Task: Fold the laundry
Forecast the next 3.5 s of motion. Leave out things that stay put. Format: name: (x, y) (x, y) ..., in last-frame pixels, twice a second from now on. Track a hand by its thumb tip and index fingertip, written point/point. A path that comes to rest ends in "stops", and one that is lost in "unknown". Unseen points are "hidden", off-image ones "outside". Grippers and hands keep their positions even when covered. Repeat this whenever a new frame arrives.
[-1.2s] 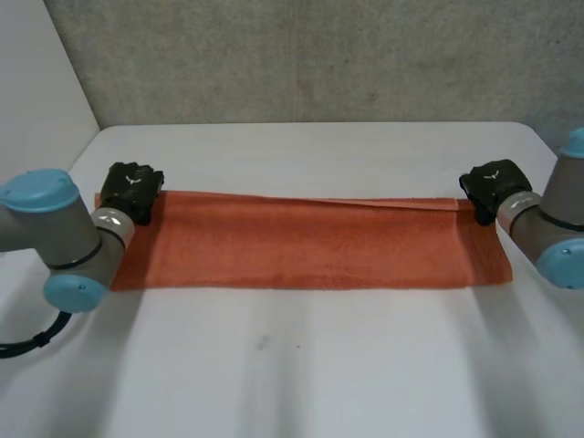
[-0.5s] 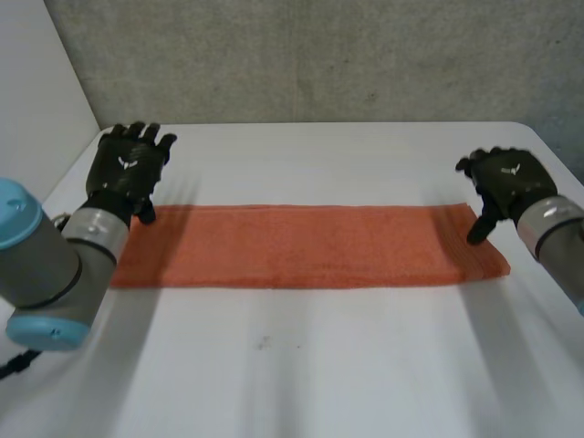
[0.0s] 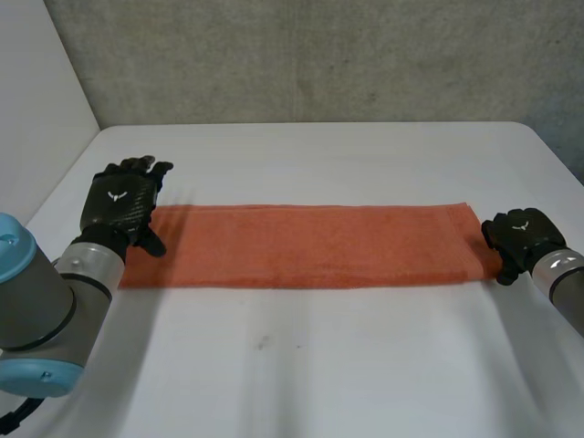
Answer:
orange towel: (304, 246) (312, 247) (319, 247) (339, 249) (359, 252) (316, 256) (308, 255) (279, 250)
left robot hand: (162, 253)/(171, 165) (162, 256)/(172, 169) (163, 260)/(173, 172) (163, 261)/(174, 174) (163, 260)/(174, 172) (188, 260)/(204, 170) (247, 256)/(272, 164) (182, 238)/(193, 139)
right robot hand: (501, 279)/(490, 245) (518, 267)/(511, 236) (536, 254)/(531, 228) (517, 221)/(511, 197) (414, 194)/(395, 161) (277, 295)/(234, 235) (390, 284)/(374, 243) (291, 228)/(273, 198)

